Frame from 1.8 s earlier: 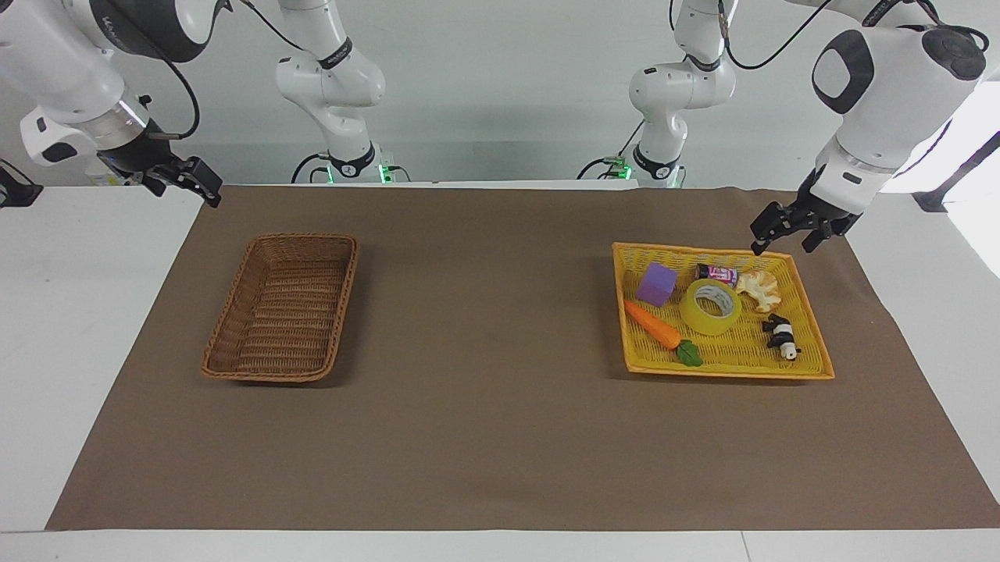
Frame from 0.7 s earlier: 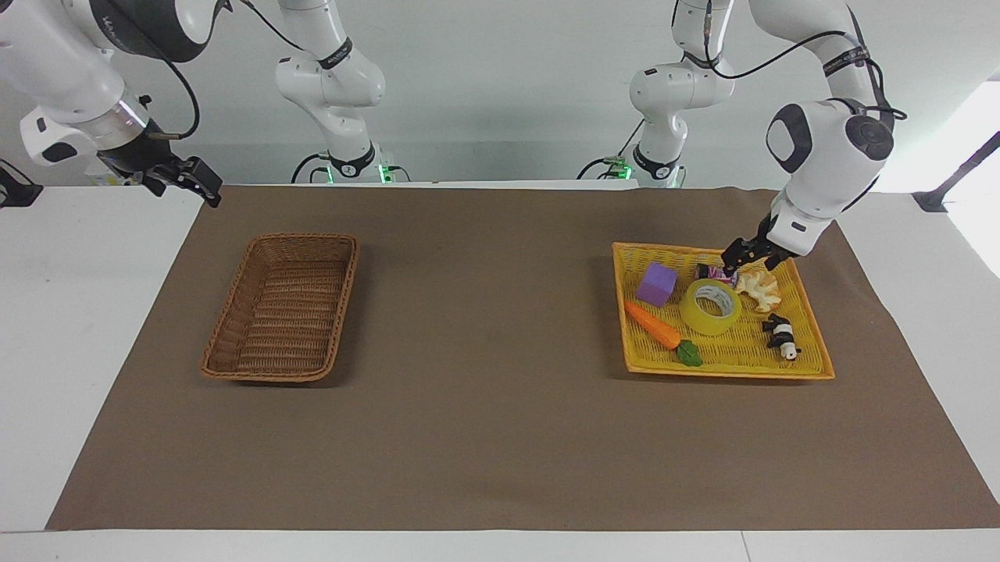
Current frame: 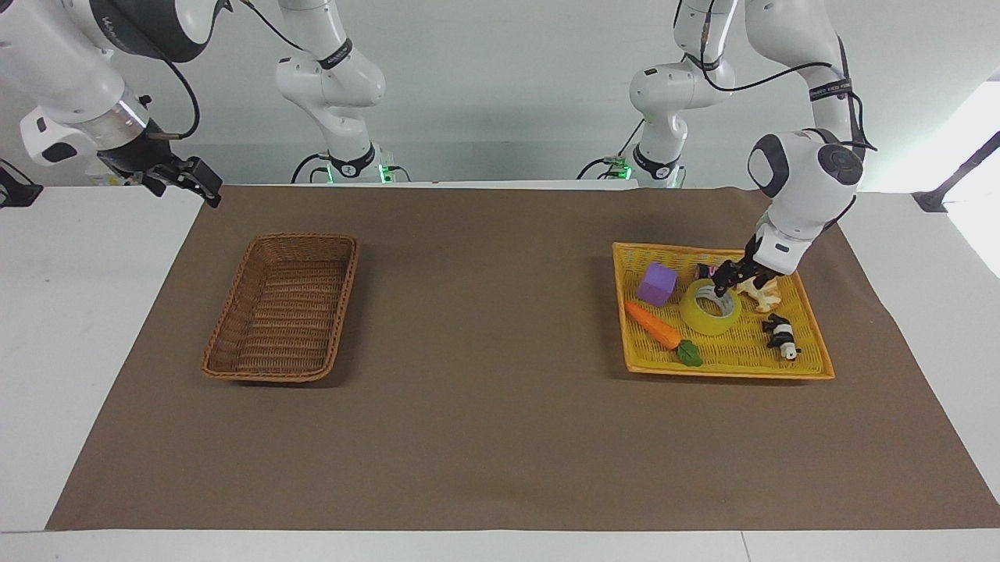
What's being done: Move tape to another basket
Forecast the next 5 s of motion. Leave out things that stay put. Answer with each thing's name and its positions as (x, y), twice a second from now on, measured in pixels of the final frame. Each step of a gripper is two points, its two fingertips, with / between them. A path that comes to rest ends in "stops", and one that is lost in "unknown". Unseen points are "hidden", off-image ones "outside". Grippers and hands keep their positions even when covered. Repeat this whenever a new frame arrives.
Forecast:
yellow tape roll: (711, 308) (711, 308) (711, 308) (711, 308) (711, 308) (719, 309) (718, 312) (645, 298) (530, 264) (499, 243) (498, 242)
robot's left gripper: (720, 294)/(756, 287) (718, 304)/(754, 296) (718, 304)/(752, 297) (715, 306)/(747, 299) (715, 310)/(736, 306) (723, 312)/(731, 310) (755, 312)/(763, 309) (644, 304)/(652, 301) (538, 270)/(546, 269) (507, 250)/(515, 250) (509, 251)/(517, 250)

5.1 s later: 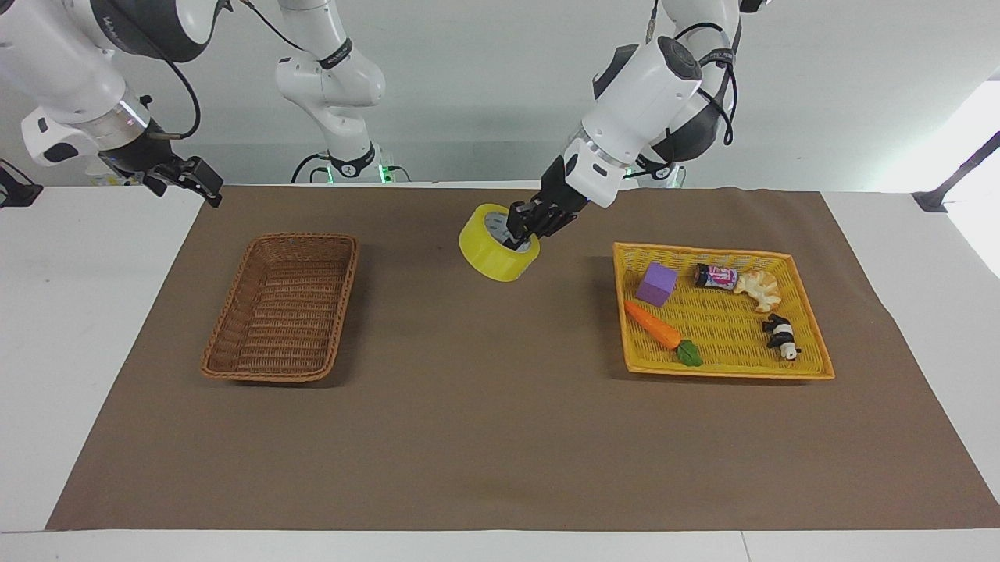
yellow tape roll: (498, 242) (500, 240) (500, 239) (500, 239) (500, 239) (500, 237) (500, 236) (501, 237) (496, 243) (472, 253) (374, 273)
robot's left gripper: (509, 251)/(517, 250) (510, 249)/(518, 248) (510, 247)/(519, 246) (511, 246)/(519, 245) (511, 246)/(519, 245) (510, 245)/(519, 244) (510, 244)/(519, 243) (512, 242)/(520, 241) (510, 241)/(522, 239) (541, 221)/(576, 216) (693, 245)/(722, 227)
robot's right gripper: (164, 191)/(216, 201) (225, 206)/(272, 198) (293, 220)/(323, 203) (348, 226)/(364, 202) (433, 236)/(456, 212) (458, 232)/(486, 208) (466, 236)/(492, 217) (474, 233)/(492, 218) (473, 234)/(491, 220) (450, 245)/(468, 234) (350, 261)/(364, 253)

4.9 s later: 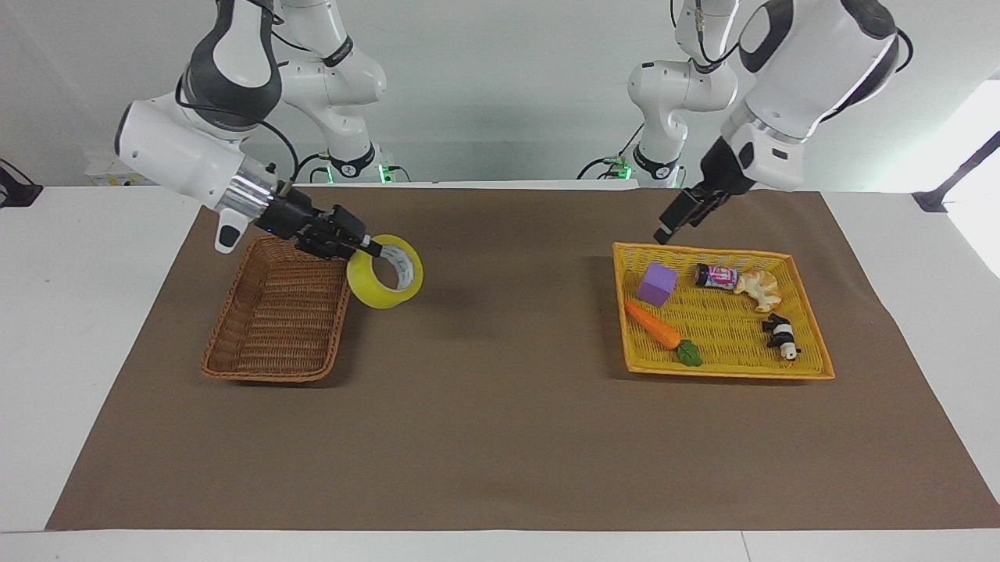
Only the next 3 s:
yellow tape roll: (384, 272) (331, 277) (307, 285) (302, 291) stops
robot's left gripper: (658, 240)/(688, 224) (785, 249)/(817, 230) (801, 243)/(842, 233) (808, 242)/(849, 232) (809, 242)/(851, 231) (808, 235)/(852, 223) (810, 221)/(855, 211)
robot's right gripper: (367, 260)/(382, 251) (299, 265)/(309, 257) (296, 281)/(306, 271) (285, 284)/(298, 272) (222, 279)/(256, 260) (196, 219)/(242, 214) (180, 191)/(233, 195)

